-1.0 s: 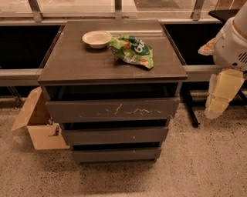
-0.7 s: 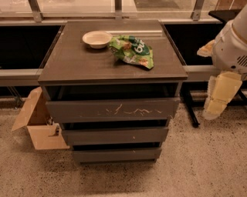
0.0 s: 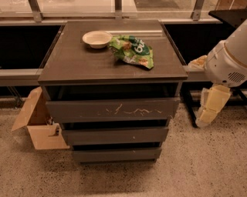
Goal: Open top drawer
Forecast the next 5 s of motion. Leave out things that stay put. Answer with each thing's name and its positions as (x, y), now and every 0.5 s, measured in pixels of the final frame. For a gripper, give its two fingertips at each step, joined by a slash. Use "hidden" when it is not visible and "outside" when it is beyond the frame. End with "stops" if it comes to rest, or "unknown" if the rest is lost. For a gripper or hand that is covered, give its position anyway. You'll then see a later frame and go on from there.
gray scratched top drawer: (112, 105) (112, 105) (112, 105) (112, 105) (112, 105) (112, 105) (112, 105) (112, 105) (112, 105) (112, 106) (112, 113)
robot gripper: (188, 65)/(200, 125) (183, 77)/(194, 131) (176, 87)/(184, 134) (171, 88)/(180, 134) (166, 89)/(177, 134) (155, 90)/(168, 131) (150, 91)/(161, 130) (147, 92)/(157, 129) (145, 93)/(154, 129) (144, 97)/(149, 126) (144, 109)/(148, 128)

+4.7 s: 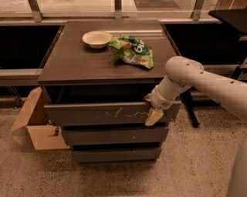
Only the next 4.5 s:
gray scratched top drawer: (112, 107) (112, 116) (112, 121) (112, 122) (112, 124) (112, 127) (112, 129) stops
robot gripper: (144, 98)/(147, 125) (144, 115)/(148, 129) (144, 122)/(148, 134) (144, 124)/(147, 137) (144, 127)/(147, 140) (144, 131)/(147, 144) (143, 135)/(147, 149) (146, 131)/(151, 149) (148, 127)/(155, 150) (149, 124)/(158, 150)

